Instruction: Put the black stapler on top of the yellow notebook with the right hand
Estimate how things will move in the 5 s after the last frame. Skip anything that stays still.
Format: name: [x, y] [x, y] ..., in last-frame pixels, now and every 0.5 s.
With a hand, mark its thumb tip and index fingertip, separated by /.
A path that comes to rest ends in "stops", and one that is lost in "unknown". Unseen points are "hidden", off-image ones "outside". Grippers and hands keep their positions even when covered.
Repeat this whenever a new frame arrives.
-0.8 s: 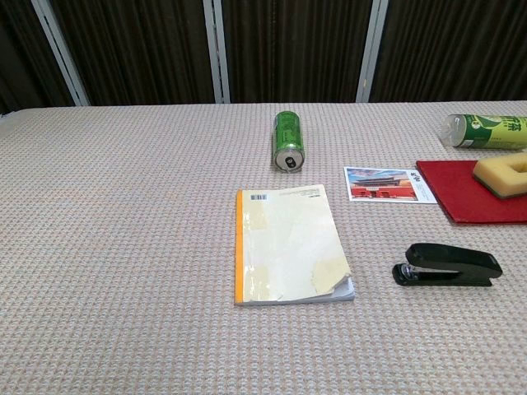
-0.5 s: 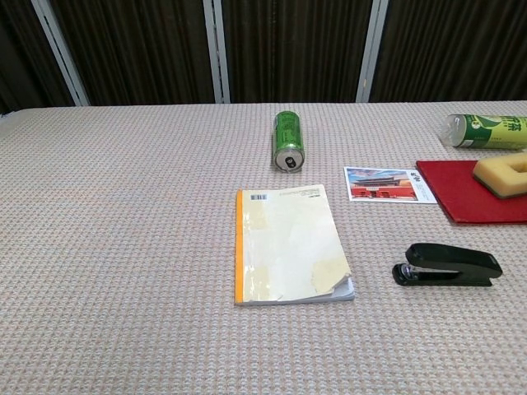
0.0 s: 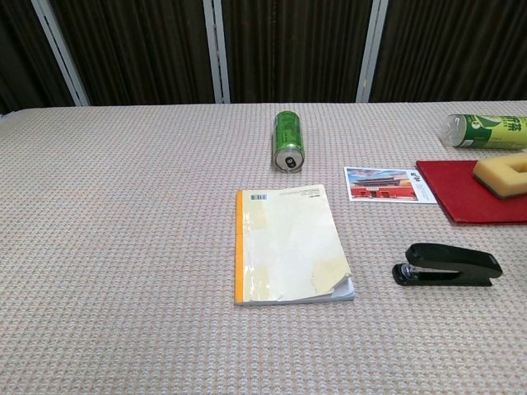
black stapler: [447, 265] [447, 265] [447, 265] [447, 265] [447, 266] [449, 258] [427, 245] [353, 249] [297, 253] [280, 251] [283, 249]
right robot hand: outside [525, 292]/[499, 226] [498, 296]/[465, 232] [468, 292]/[445, 244] [452, 281]/[443, 252] [449, 269]/[444, 246] [425, 257]/[422, 233] [353, 260]/[350, 234] [297, 263]/[293, 238] [280, 259]/[270, 233] [334, 244]/[310, 197]

